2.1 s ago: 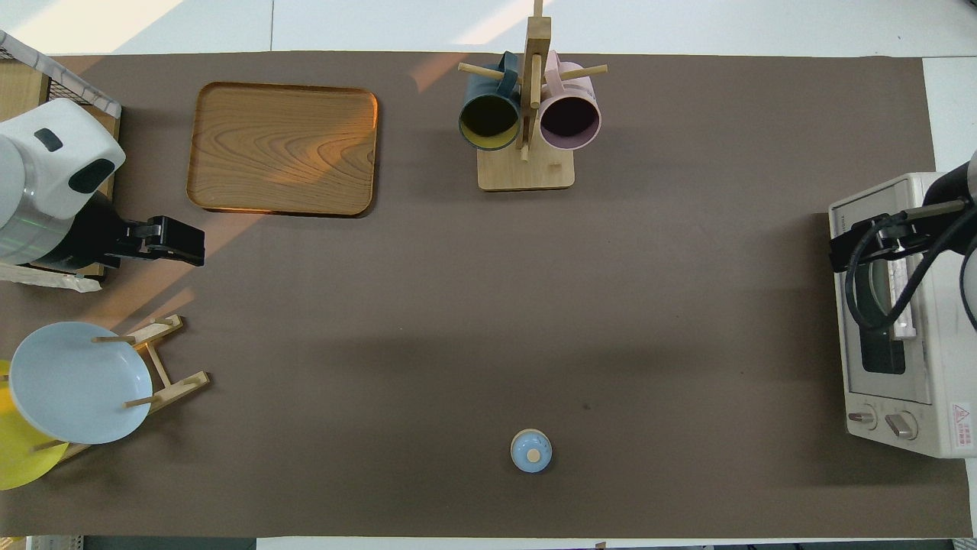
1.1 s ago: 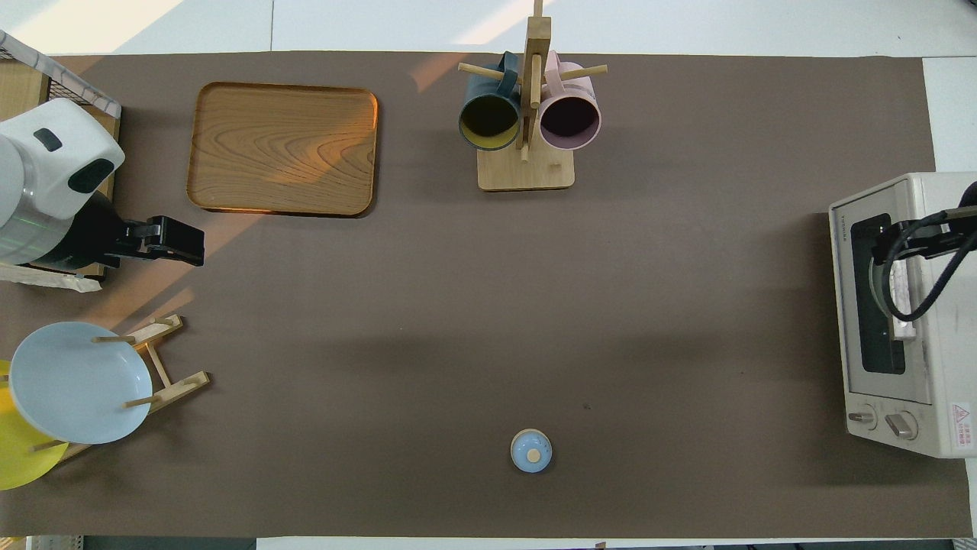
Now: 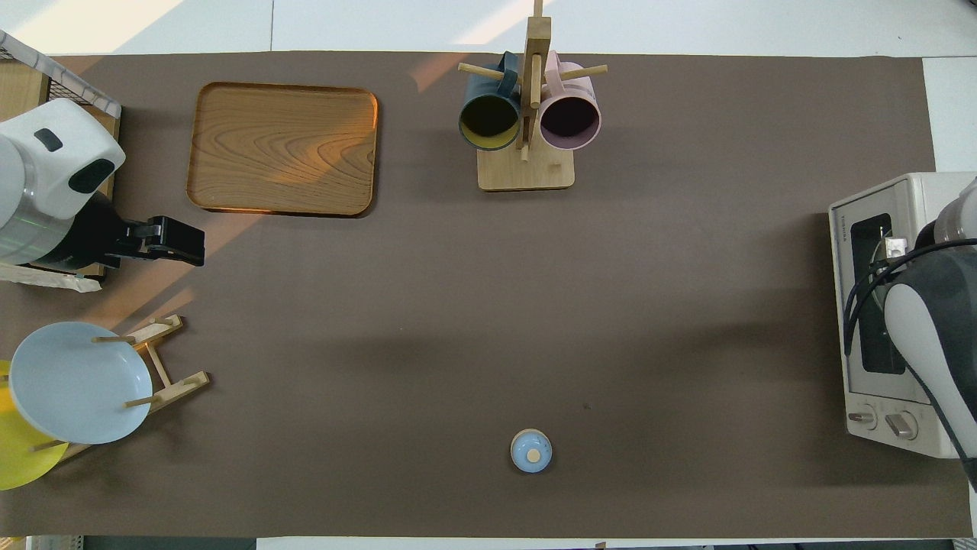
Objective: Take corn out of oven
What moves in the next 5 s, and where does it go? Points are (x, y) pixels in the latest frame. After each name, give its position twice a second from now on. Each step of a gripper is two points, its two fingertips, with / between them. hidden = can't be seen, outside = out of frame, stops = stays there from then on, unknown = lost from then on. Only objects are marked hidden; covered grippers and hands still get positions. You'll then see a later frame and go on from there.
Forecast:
toaster oven door: (881, 293) (846, 295) (801, 299) (791, 301) stops
pale green plate: hidden hidden hidden (876, 281) (876, 281) hidden (863, 277) (838, 272) (698, 281) (561, 309) (539, 316)
yellow corn cob: hidden hidden hidden hidden (885, 286) hidden hidden (836, 272) (709, 281) (572, 311) (552, 316)
robot's right gripper: (898, 278)/(898, 278) (836, 279)/(835, 279) (749, 286)/(749, 286) (726, 290)/(726, 290) (697, 287)/(694, 287) (819, 282)/(768, 287) (817, 283)/(789, 288) (786, 289)/(783, 290) (635, 297)/(633, 298) (512, 309)/(510, 309) (495, 303)/(477, 300)

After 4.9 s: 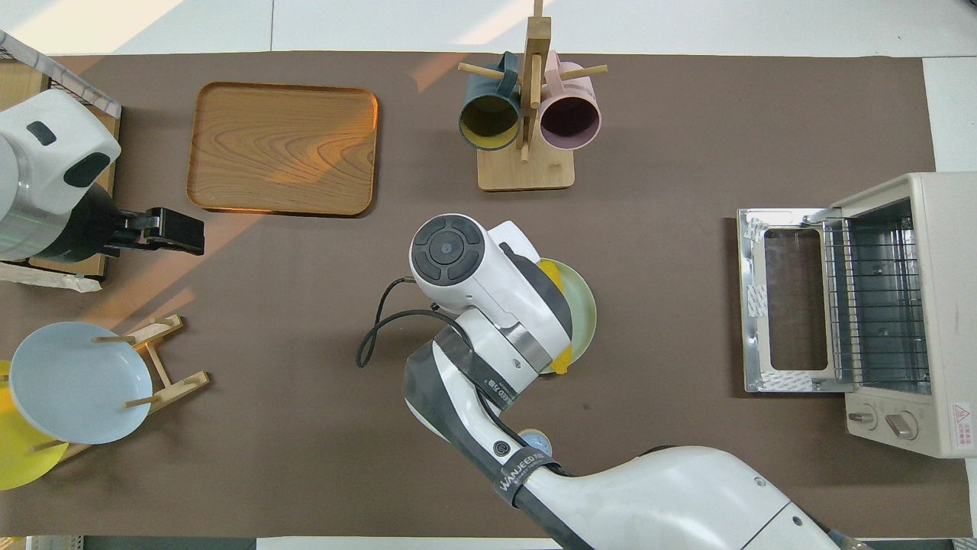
toaster oven door: (791, 301) (791, 301) (791, 301) (791, 301) (816, 298) (881, 293) stops
yellow corn cob: (553, 316) (552, 316) (547, 317) (550, 318) (553, 318) (553, 318) (552, 317) (525, 301) (405, 226) (292, 155) (281, 142)
robot's left gripper: (194, 242)/(115, 245) (206, 241)/(127, 242) (341, 249)/(272, 247) (511, 285)/(451, 284) (561, 296)/(507, 294) (567, 302)/(513, 299) (566, 303)/(520, 301) (548, 289)/(518, 290) (401, 192)/(367, 197) (305, 139)/(275, 143) (294, 132)/(266, 134)
robot's right gripper: (492, 306)/(480, 305) (600, 260)/(587, 260) (696, 277)/(696, 277) (733, 289)/(733, 289) (762, 284)/(761, 284) (892, 276)/(891, 276) (949, 265)/(890, 272) (934, 253)/(849, 268) (915, 256)/(831, 273) stops

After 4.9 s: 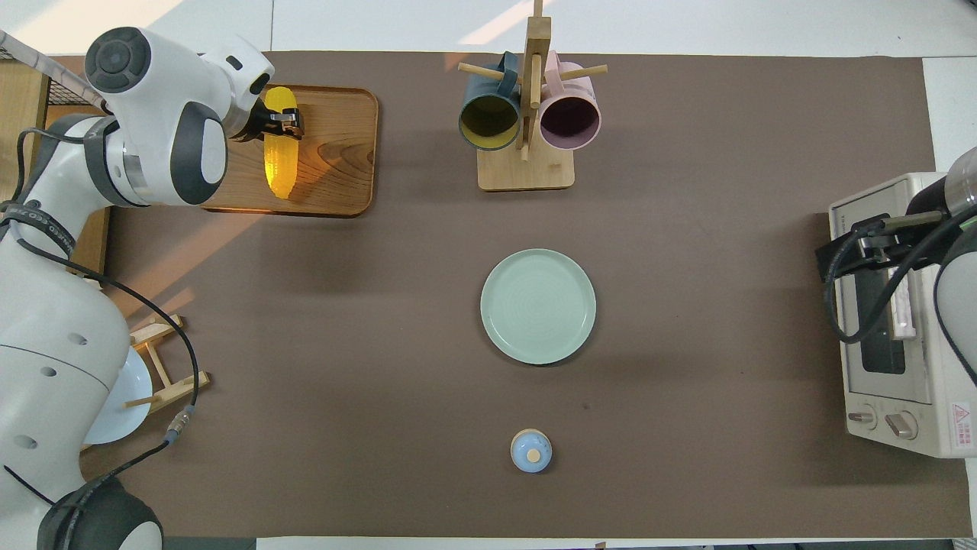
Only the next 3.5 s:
robot's left gripper: (294, 130)/(265, 132) (297, 132)/(258, 135) (240, 130)/(178, 135) (172, 187)/(94, 192) (179, 258)/(101, 263) (169, 241)/(90, 248) stops
robot's right gripper: (913, 259)/(827, 271) (924, 259)/(838, 268) (939, 254)/(851, 262) stops

